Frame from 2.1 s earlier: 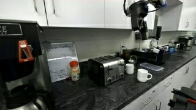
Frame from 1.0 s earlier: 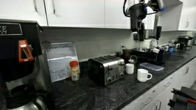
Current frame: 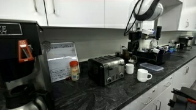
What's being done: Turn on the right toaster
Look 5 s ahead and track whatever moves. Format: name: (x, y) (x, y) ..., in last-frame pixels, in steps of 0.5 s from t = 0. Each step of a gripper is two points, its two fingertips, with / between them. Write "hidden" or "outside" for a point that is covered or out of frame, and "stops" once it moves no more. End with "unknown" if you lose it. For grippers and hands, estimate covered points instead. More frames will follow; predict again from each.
black toaster lever: (122, 64) (122, 64) (122, 64) (122, 64) (122, 65) (122, 66) (122, 68) (122, 69) stops
gripper: (135, 54)/(131, 56) (130, 58)/(126, 60) (127, 61)/(125, 62) (124, 63)/(124, 63) (122, 63)/(122, 63) (123, 65)/(123, 65) (124, 66)/(123, 66) (124, 69)/(124, 69) stops

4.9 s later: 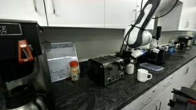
black toaster lever: (122, 70) (122, 70) (122, 70) (122, 70) (122, 70) (122, 70) (122, 70) (122, 70) (122, 70) (122, 68) (122, 65)
gripper: (124, 70)/(124, 70) (124, 70)/(124, 70) (124, 70)/(124, 70) (125, 71)/(125, 71) (125, 71)/(125, 71) (125, 71)/(125, 71) (125, 71)/(125, 71) (125, 71)/(124, 71) (124, 70)/(124, 70) (124, 71)/(124, 71) (123, 65)/(123, 65)

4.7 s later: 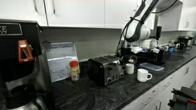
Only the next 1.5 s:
gripper: (124, 69)/(124, 69) (123, 62)/(123, 62) (124, 54)/(122, 55) (128, 41)/(125, 42)

